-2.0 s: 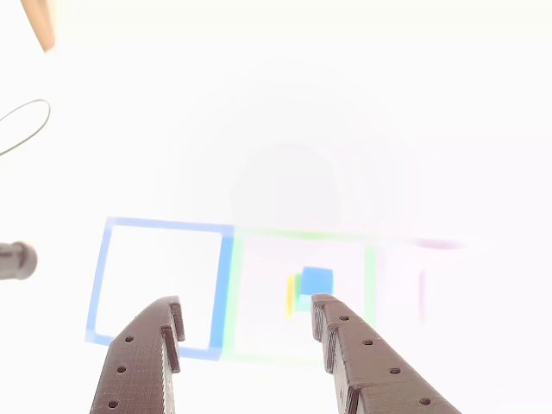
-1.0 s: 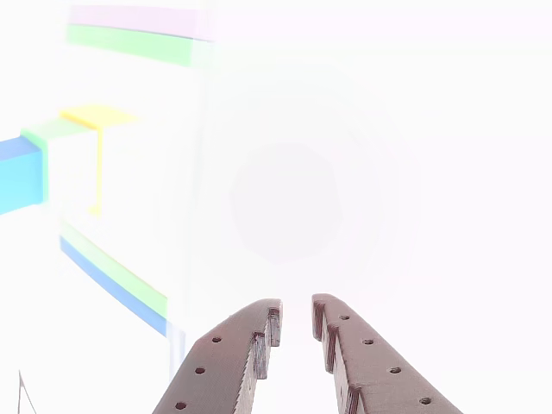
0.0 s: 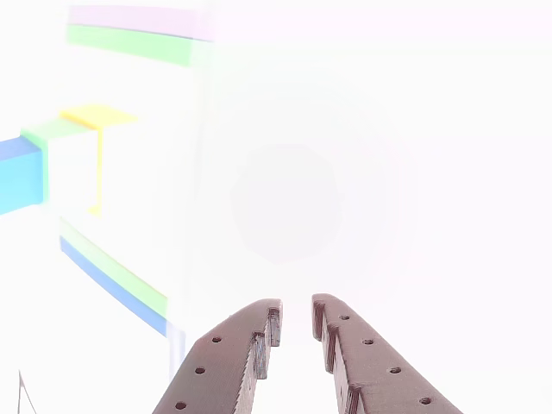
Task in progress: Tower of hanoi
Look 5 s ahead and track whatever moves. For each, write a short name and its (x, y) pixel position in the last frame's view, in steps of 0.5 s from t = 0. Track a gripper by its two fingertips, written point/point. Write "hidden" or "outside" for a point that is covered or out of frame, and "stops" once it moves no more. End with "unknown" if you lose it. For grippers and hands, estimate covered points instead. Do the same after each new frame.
purple block: hidden hidden hidden hidden hidden (339, 315) (232, 241) (139, 234) (105, 275) (117, 280) (123, 250)
small blue cube: (9, 176) (12, 174) (115, 165) (195, 214) (215, 307) (208, 368) (92, 300) hidden hidden hidden hidden
green cube: (59, 168) (62, 166) (165, 163) (234, 217) (235, 310) (214, 371) (104, 306) hidden hidden hidden hidden
robot gripper: (278, 301)/(317, 296) (278, 301)/(317, 296) (278, 301)/(316, 296) (279, 301)/(316, 296) (279, 302)/(316, 297) (262, 301)/(316, 297) (180, 299)/(316, 297) (78, 309)/(317, 297) (20, 321)/(317, 297) (6, 324)/(316, 296) (2, 325)/(316, 295)

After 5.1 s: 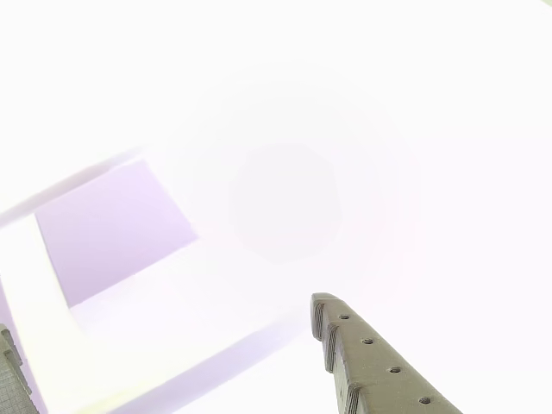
purple block: (122, 242) (154, 267) (150, 291) (182, 299) (202, 282) (213, 267) stops
small blue cube: hidden hidden hidden hidden hidden hidden hidden hidden (14, 407) hidden (377, 237)
green cube: hidden hidden hidden hidden hidden hidden hidden hidden (31, 409) hidden (373, 245)
robot gripper: (2, 325)/(316, 295) (2, 325)/(316, 295) (2, 325)/(316, 295) (16, 321)/(317, 295) (67, 309)/(321, 295) (111, 301)/(324, 295) stops

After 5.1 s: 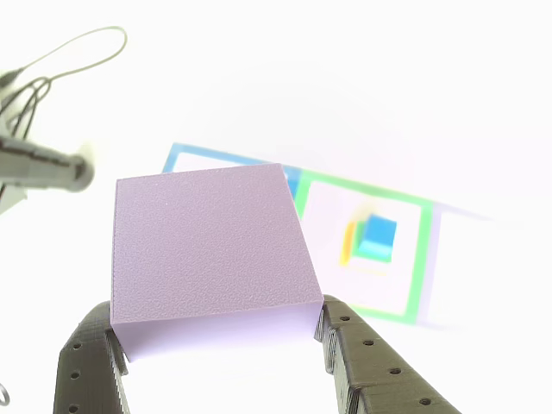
purple block: (214, 265) (214, 264) (214, 263) (214, 263) (214, 263) (211, 257) (221, 288) (218, 302) (164, 203) (117, 188) (57, 226)
small blue cube: (377, 237) (464, 282) (550, 326) hidden hidden hidden hidden hidden (330, 155) (284, 163) (221, 173)
green cube: (373, 245) (462, 290) (550, 336) hidden hidden hidden hidden hidden (326, 170) (283, 177) (224, 190)
robot gripper: (112, 303)/(324, 297) (112, 302)/(324, 296) (112, 301)/(324, 295) (112, 301)/(324, 295) (112, 301)/(324, 295) (96, 304)/(321, 295) (71, 308)/(317, 295) (106, 308)/(315, 295) (224, 303)/(315, 296) (254, 299)/(316, 297) (153, 302)/(316, 296)

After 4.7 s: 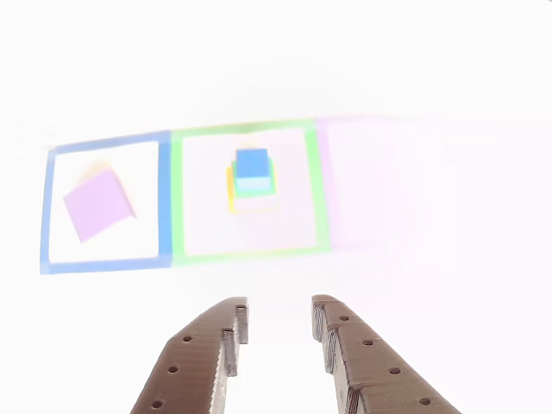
purple block: (99, 205) (28, 240) (0, 330) (0, 342) (0, 361) (0, 371) (0, 371) (0, 374) (38, 353) (133, 276) (218, 210)
small blue cube: (253, 168) (199, 176) (194, 273) (214, 275) (221, 294) (234, 310) (256, 315) (269, 318) stops
green cube: (254, 182) (204, 195) (204, 304) (223, 313) (231, 336) (240, 353) (256, 360) (266, 369) (275, 353) (320, 292) (397, 251)
robot gripper: (243, 298)/(317, 297) (92, 304)/(316, 296) (86, 305)/(316, 295) (86, 305)/(315, 295) (86, 305)/(315, 295) (123, 303)/(315, 295) (185, 298)/(316, 296) (222, 296)/(317, 296) stops

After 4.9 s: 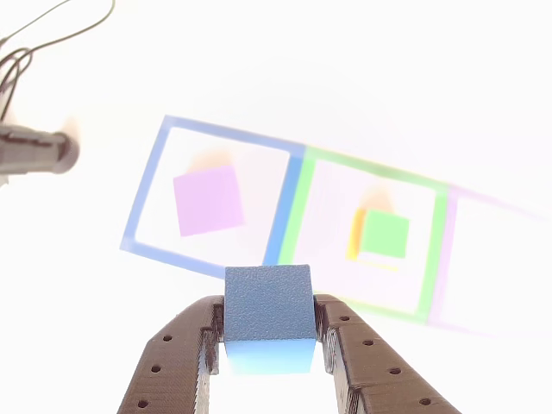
purple block: (210, 201) (252, 248) (264, 315) (260, 333) (259, 348) (236, 360) (261, 380) (180, 309) (115, 249) (61, 247) (16, 285)
small blue cube: (269, 318) (269, 318) (269, 318) (269, 318) (269, 318) (266, 323) (282, 350) (188, 294) (115, 241) (58, 237) (9, 274)
green cube: (383, 236) (455, 309) (550, 384) (550, 412) hidden hidden hidden hidden (295, 246) (225, 216) (183, 260)
robot gripper: (222, 298)/(317, 297) (222, 297)/(317, 296) (222, 296)/(317, 295) (222, 296)/(317, 295) (222, 296)/(317, 295) (183, 296)/(315, 295) (114, 302)/(315, 295) (211, 301)/(315, 296) (257, 300)/(315, 296) (178, 300)/(315, 296) (83, 305)/(315, 296)

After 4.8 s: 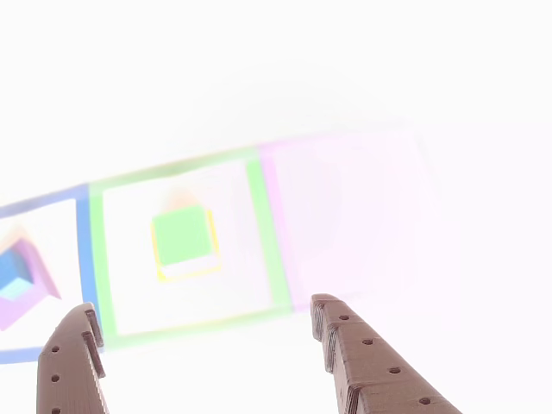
purple block: (16, 285) hidden hidden hidden hidden hidden hidden hidden hidden hidden (34, 319)
small blue cube: (9, 274) hidden hidden hidden hidden hidden hidden hidden hidden hidden (25, 311)
green cube: (185, 240) (180, 291) (176, 342) (180, 330) (195, 329) (219, 318) (234, 310) (249, 303) stops
robot gripper: (90, 304)/(315, 296) (74, 307)/(315, 295) (59, 310)/(315, 295) (59, 310)/(315, 295) (60, 310)/(315, 295) (76, 307)/(315, 295) (125, 302)/(317, 295) (175, 297)/(318, 295) (185, 296)/(318, 296) stops

